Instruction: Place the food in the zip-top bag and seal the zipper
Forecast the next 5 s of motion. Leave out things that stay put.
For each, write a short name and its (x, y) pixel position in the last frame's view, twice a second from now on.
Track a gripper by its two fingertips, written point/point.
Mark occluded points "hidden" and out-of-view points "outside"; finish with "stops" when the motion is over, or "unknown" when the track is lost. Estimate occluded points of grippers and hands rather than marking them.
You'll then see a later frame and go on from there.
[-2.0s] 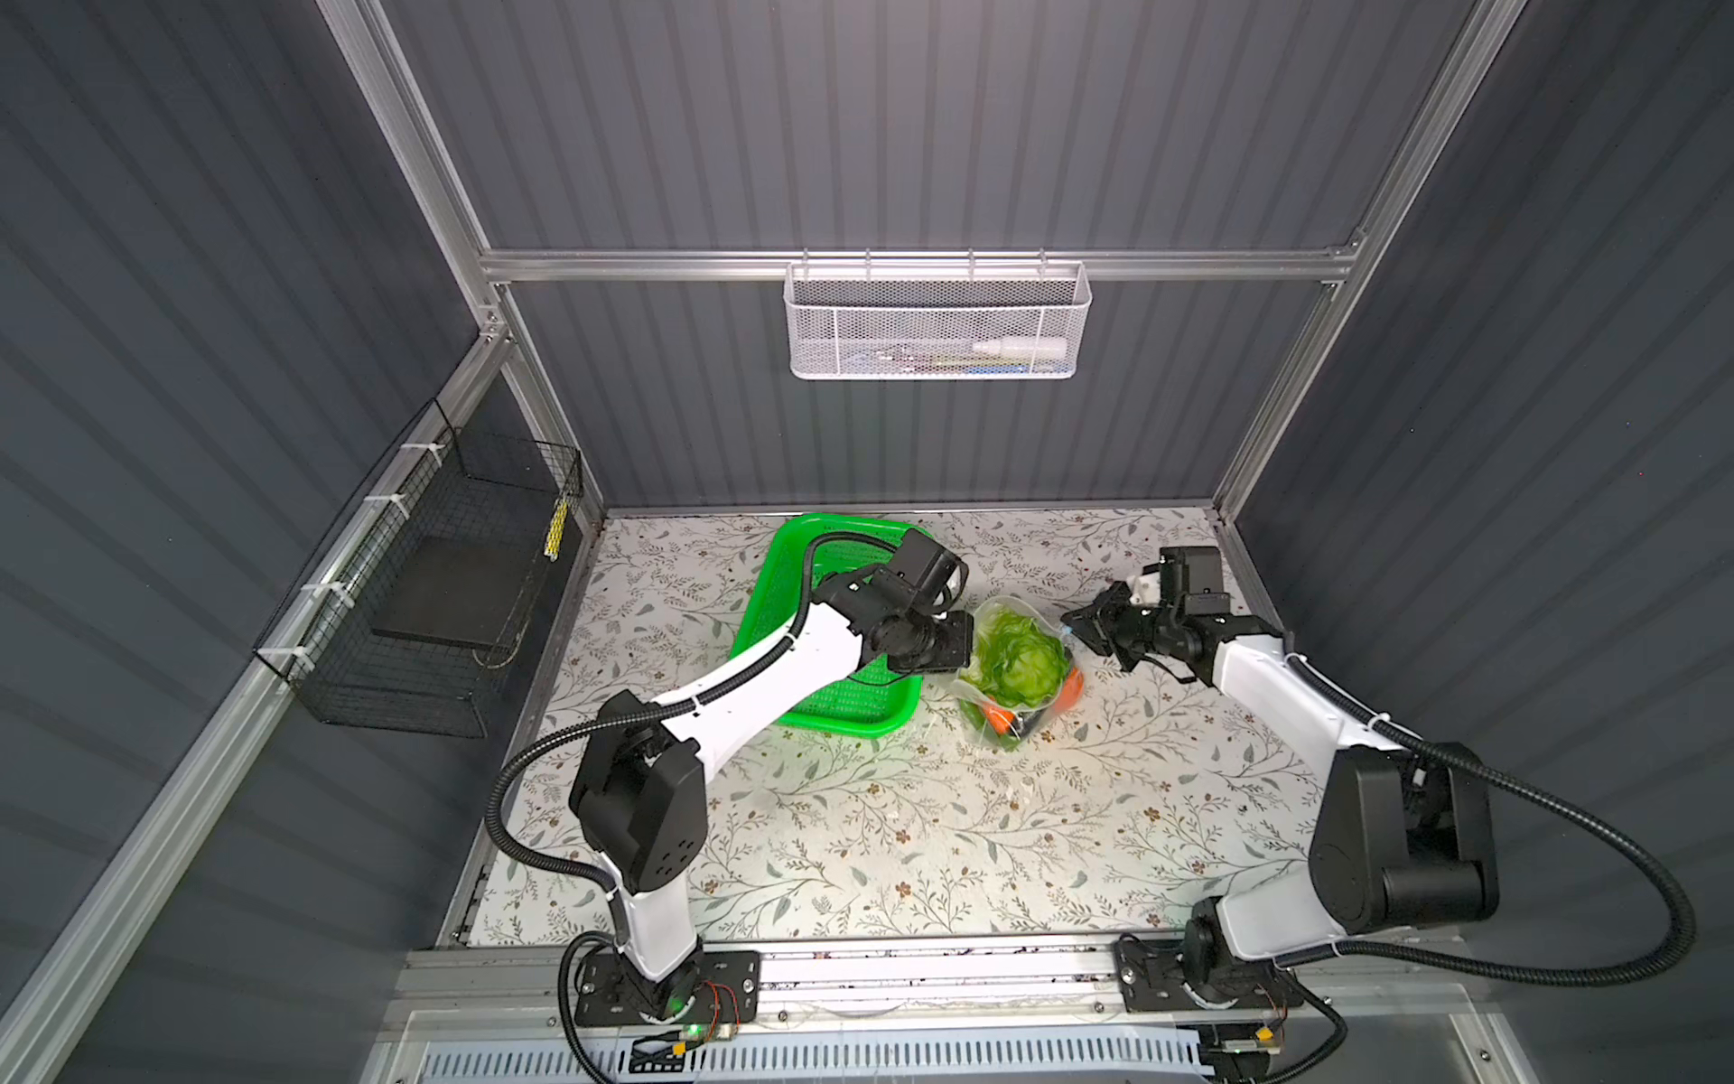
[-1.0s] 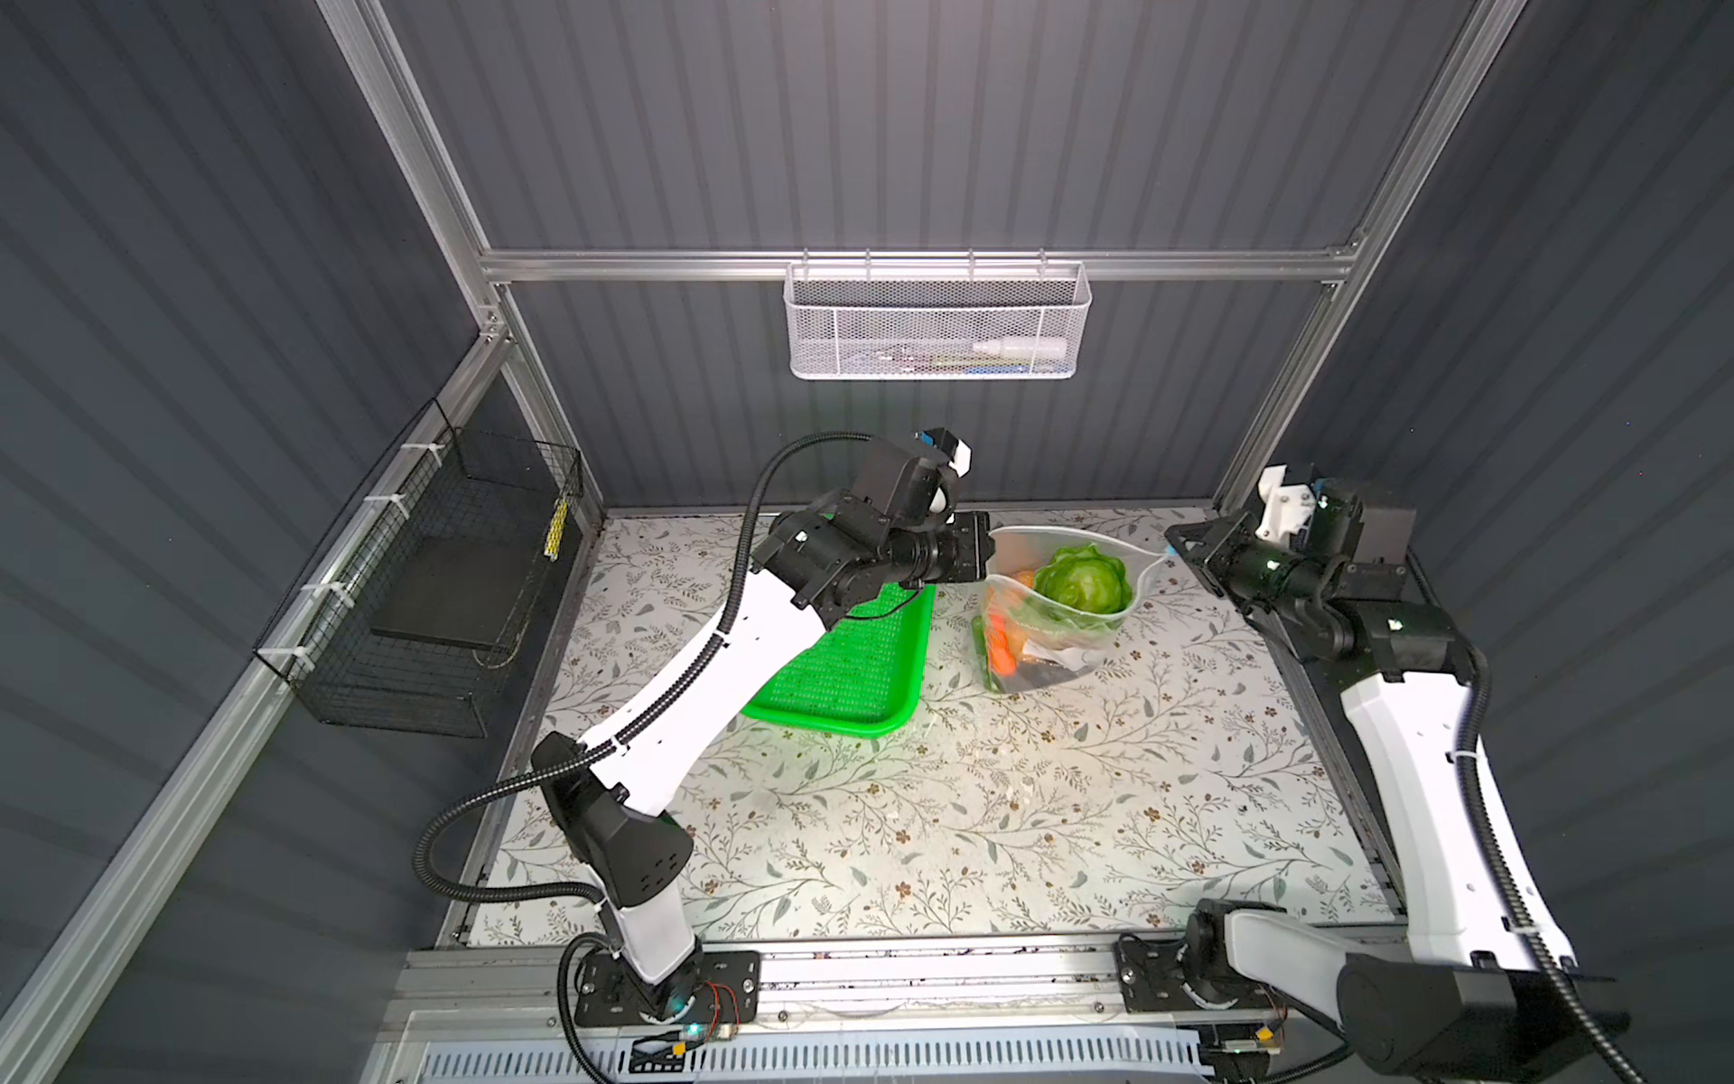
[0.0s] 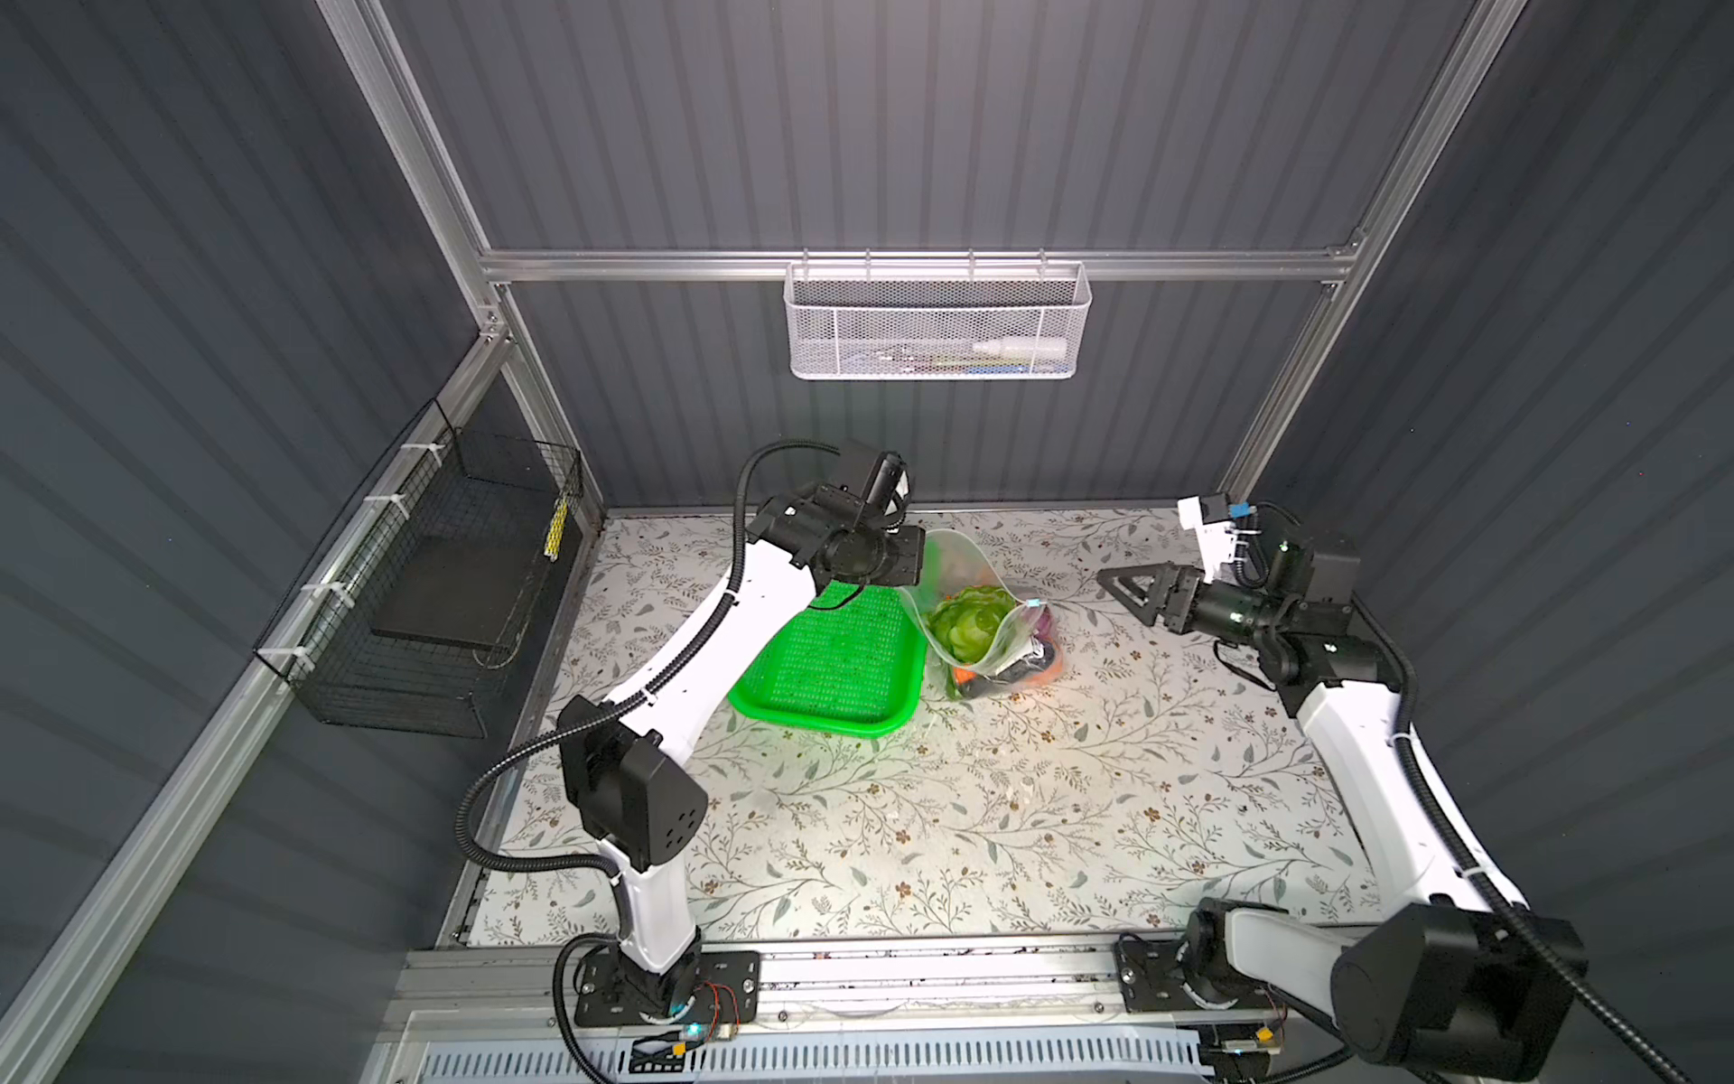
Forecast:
clear zip-top bag with vegetables: (984, 621) (981, 618) (981, 618) (981, 621) (979, 621) (976, 621) (972, 632) (989, 647) (989, 657) stops
robot's left gripper: (906, 562)/(907, 562) (898, 559)/(899, 559) (902, 559)/(903, 559) (900, 574)/(901, 574) (902, 572)/(903, 572) (902, 572)/(903, 572) (861, 527)/(929, 541) (988, 532)/(1023, 561) (1016, 567)/(1033, 591) (1029, 596)/(1040, 617) (1029, 603)/(1037, 616)
robot's right gripper: (1100, 577)/(1120, 574) (1048, 614)/(1061, 595) (1041, 601)/(1049, 586) (1023, 603)/(1033, 582) (1015, 594)/(1020, 583) (1010, 593)/(1010, 593) (1021, 578)/(1021, 578) (1038, 588)/(1038, 588) stops

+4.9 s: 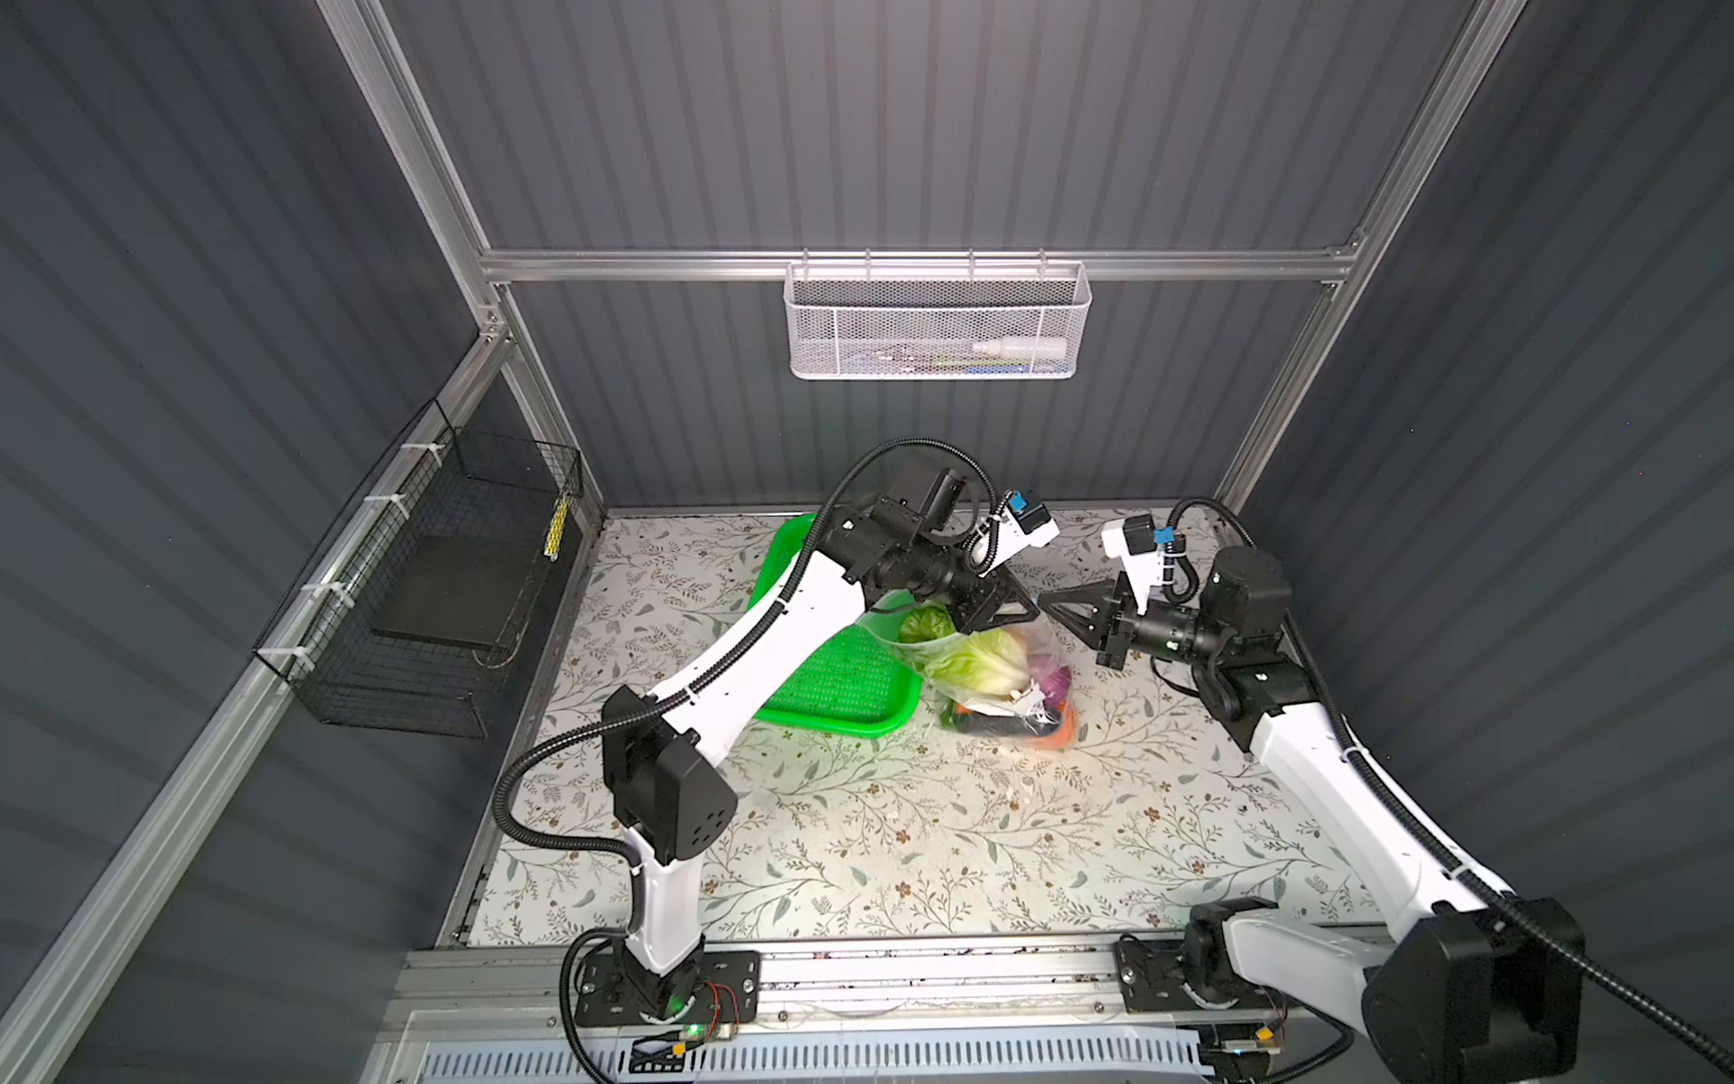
clear zip-top bag with vegetables: (989, 667) (989, 669) (991, 673) (992, 675) (985, 672) (981, 669) (983, 671) (987, 674) (996, 685) (1006, 700) (1007, 705)
robot's right gripper: (1040, 601)/(1040, 601) (1042, 601)/(1042, 601) (1043, 607)/(1043, 607) (1044, 610)/(1044, 610) (1063, 598)/(1063, 598) (1045, 618)/(1054, 598) (1011, 638)/(1020, 615) (1005, 618)/(1005, 618) (1026, 618)/(1026, 618) (1041, 621)/(1041, 621) (1045, 624)/(1058, 604)

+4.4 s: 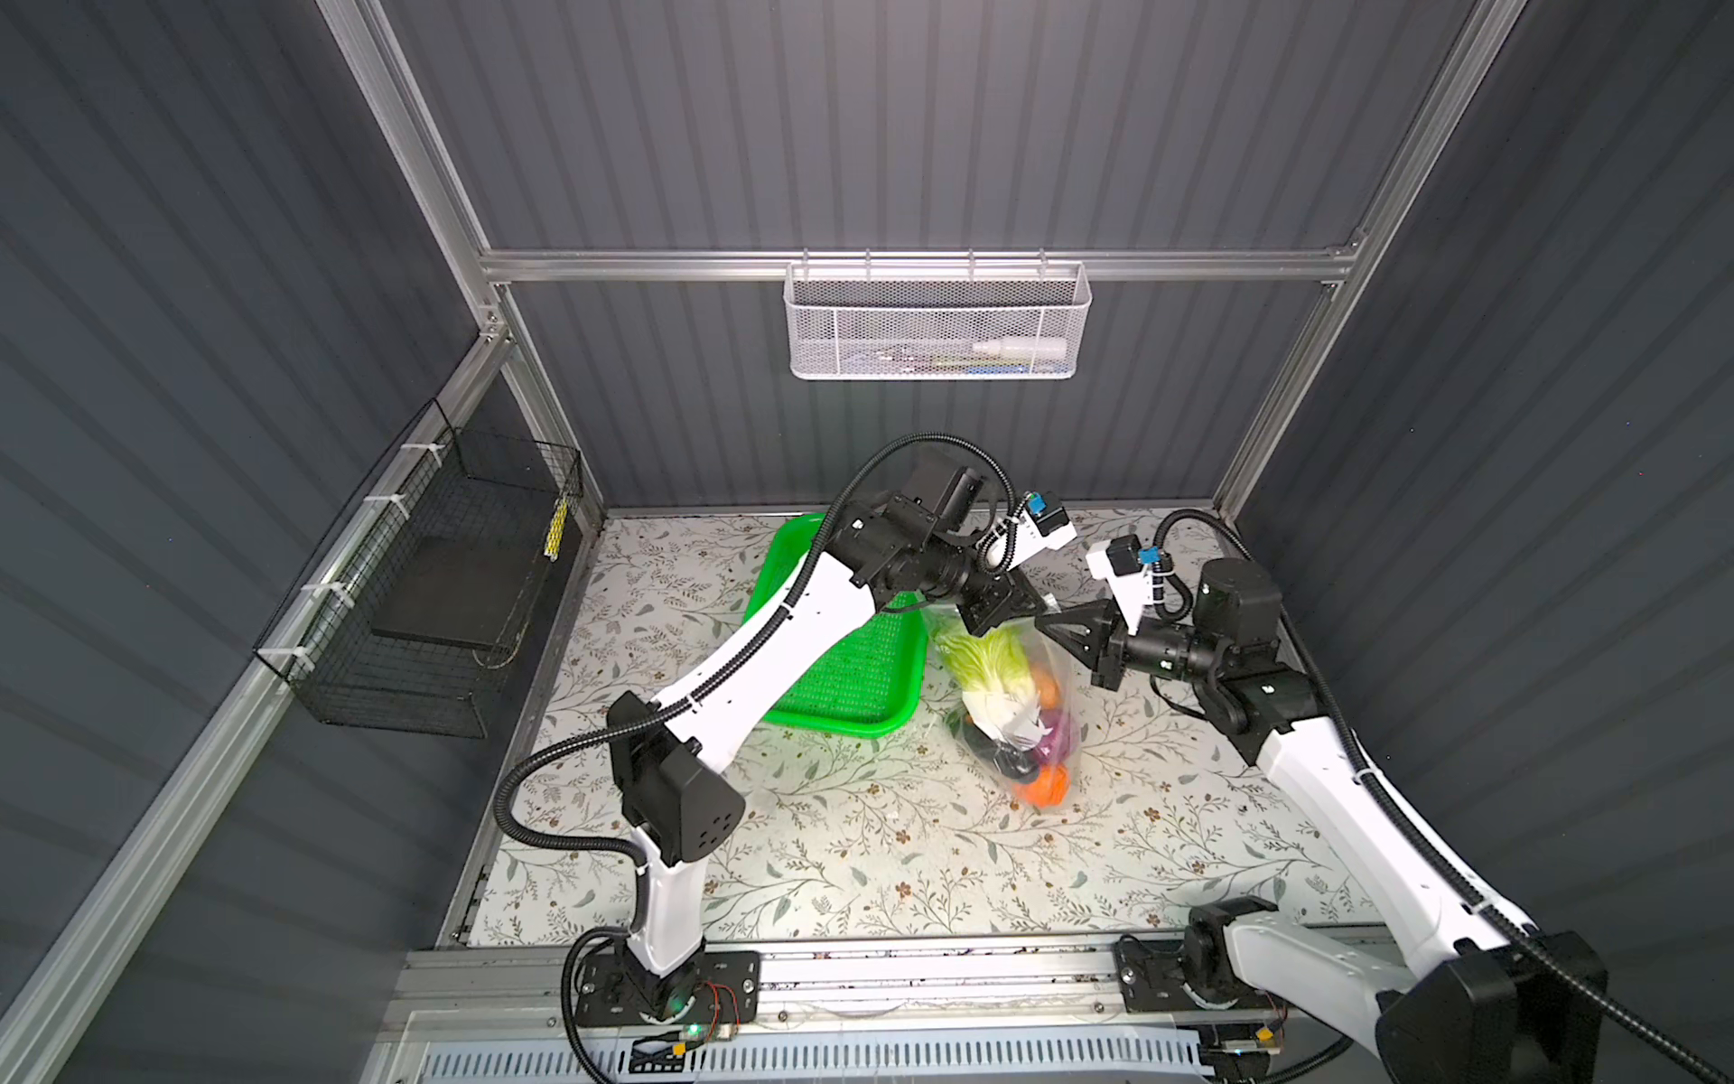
robot's left gripper: (1034, 602)/(1037, 606) (1021, 605)/(1024, 608) (1024, 613)/(1026, 617) (1023, 620)/(1025, 624) (1022, 618)/(1024, 622) (1020, 617)/(1023, 621) (1012, 612)/(1014, 616) stops
robot's right gripper: (1038, 619)/(1038, 619) (1041, 629)/(1053, 610) (1052, 595)/(1061, 580) (1044, 618)/(1052, 603) (1028, 617)/(1032, 609) (1030, 611)/(1030, 611) (1045, 605)/(1045, 605) (1037, 600)/(1047, 590) (1016, 600)/(1022, 593) (1014, 606)/(1017, 601) (1011, 602)/(1011, 602)

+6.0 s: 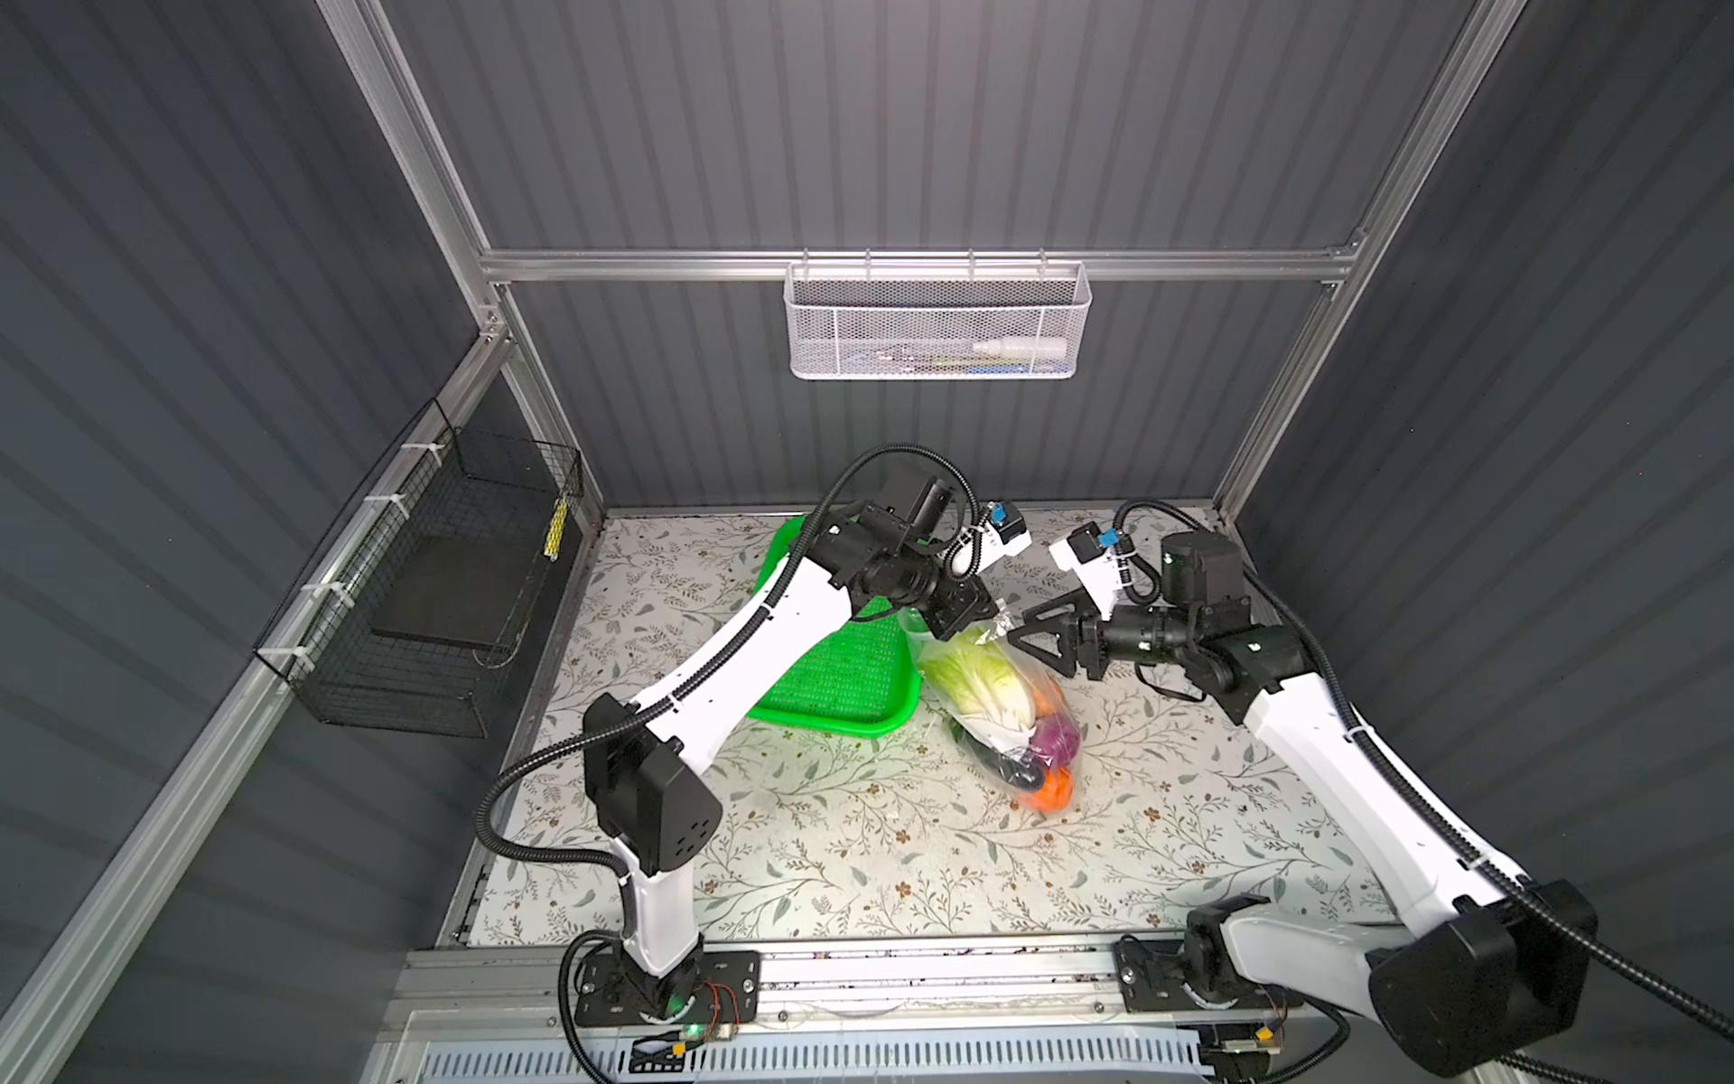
robot's left gripper: (993, 611)/(995, 614) (1008, 608)/(1011, 611) (1020, 603)/(1023, 607) (1001, 613)/(1018, 641) (1018, 596)/(1033, 623) (1005, 604)/(1019, 627) (1013, 610)/(1023, 628) stops

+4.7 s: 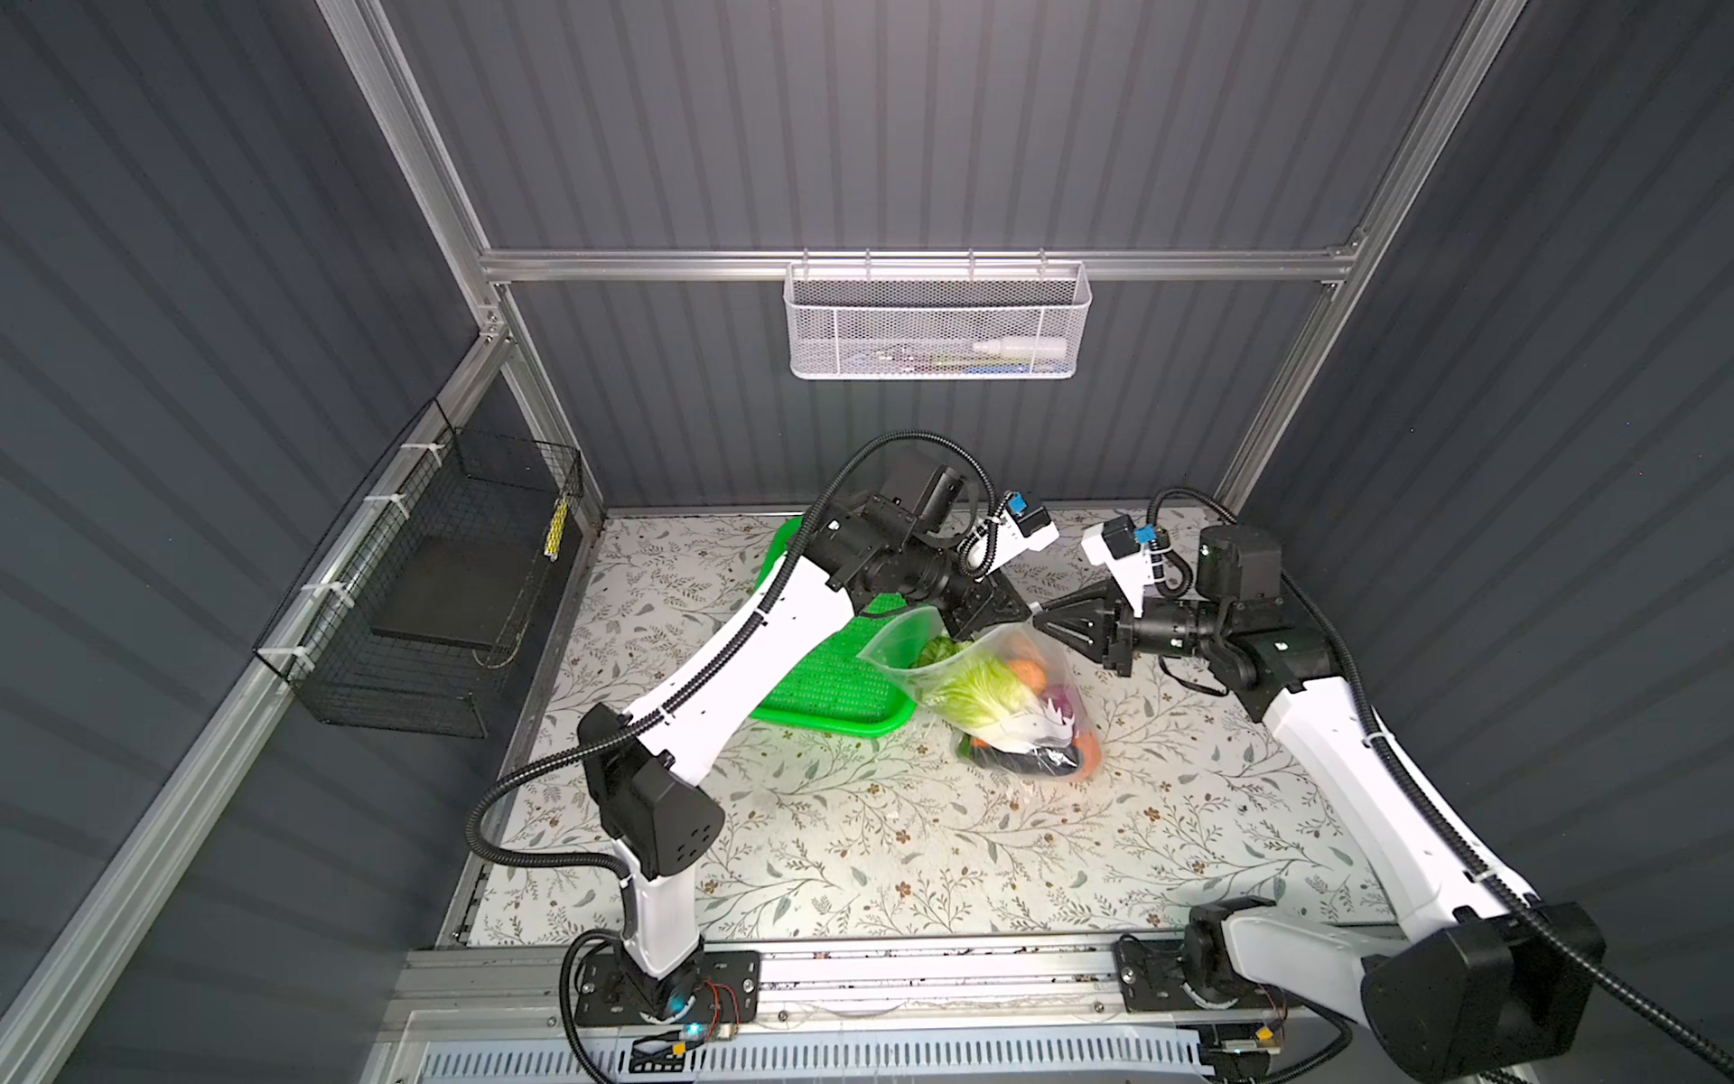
robot's left gripper: (1026, 612)/(1028, 616) (1025, 610)/(1027, 613) (1023, 609)/(1025, 613) (1024, 610)/(1026, 614) (1007, 614)/(1009, 617) (1009, 615)/(1011, 618) (1010, 614)/(1012, 618) (1009, 619)/(1011, 623) (1014, 619)/(1016, 623) (1000, 620)/(1002, 624) (967, 617)/(970, 621)
robot's right gripper: (1033, 621)/(1036, 612) (1034, 610)/(1034, 610) (1046, 611)/(1046, 611) (1048, 611)/(1048, 611) (1055, 597)/(1063, 585) (1024, 608)/(1029, 598) (1016, 606)/(1018, 601) (1017, 609)/(1017, 609) (1031, 611)/(1031, 611) (1043, 606)/(1043, 606) (1057, 599)/(1057, 599)

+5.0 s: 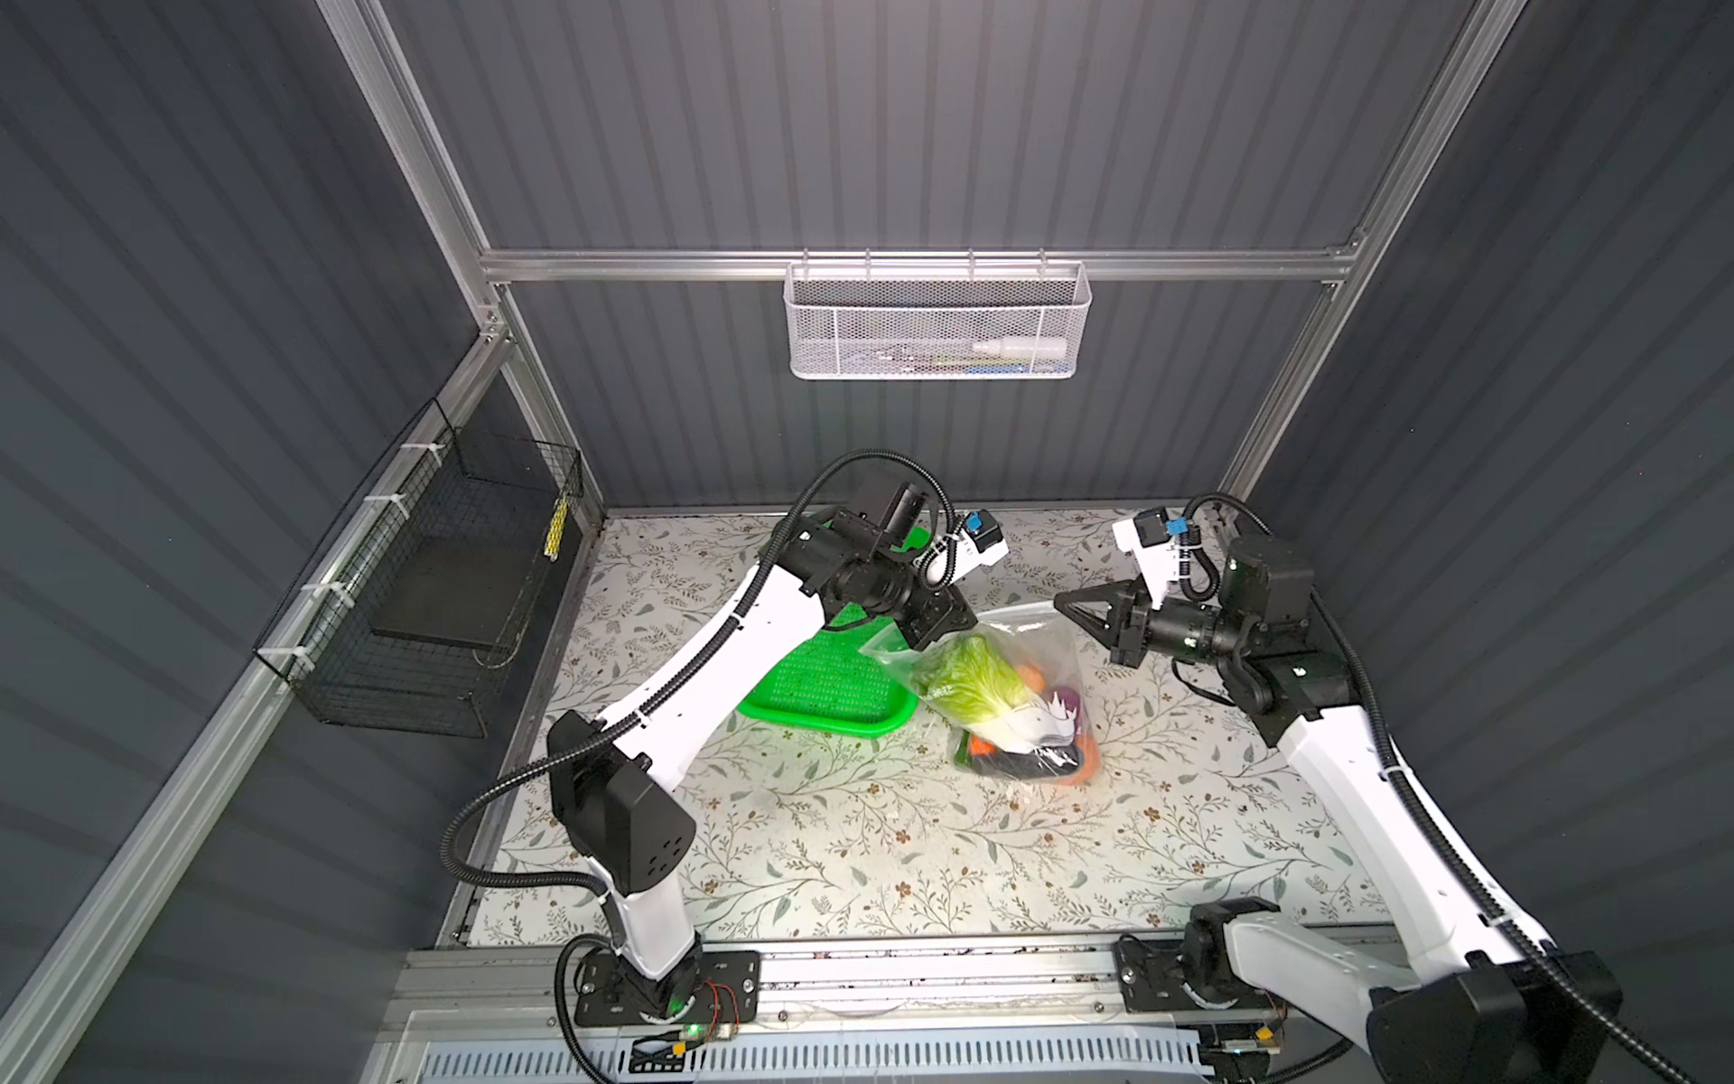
clear zip-top bag with vegetables: (997, 691) (989, 686) (987, 683) (990, 683) (992, 682) (994, 681) (996, 676) (1008, 667) (1032, 655) (1046, 642) (1049, 642)
robot's left gripper: (965, 618)/(967, 621) (932, 624)/(934, 627) (909, 623)/(912, 627) (888, 625)/(891, 628) (872, 624)/(875, 627) (868, 624)/(871, 627) (867, 615)/(870, 618) (857, 571)/(890, 588) (782, 543)/(856, 562) (639, 593)/(716, 583) (597, 670)/(670, 650)
robot's right gripper: (1058, 599)/(1058, 599) (1071, 594)/(1071, 594) (1086, 585)/(1086, 585) (1095, 587)/(1095, 587) (1102, 585)/(1102, 585) (1108, 584)/(1108, 584) (1108, 584)/(1108, 584) (1132, 571)/(1132, 571) (1138, 559)/(1138, 559) (1155, 561)/(1163, 564) (1162, 565)/(1222, 582)

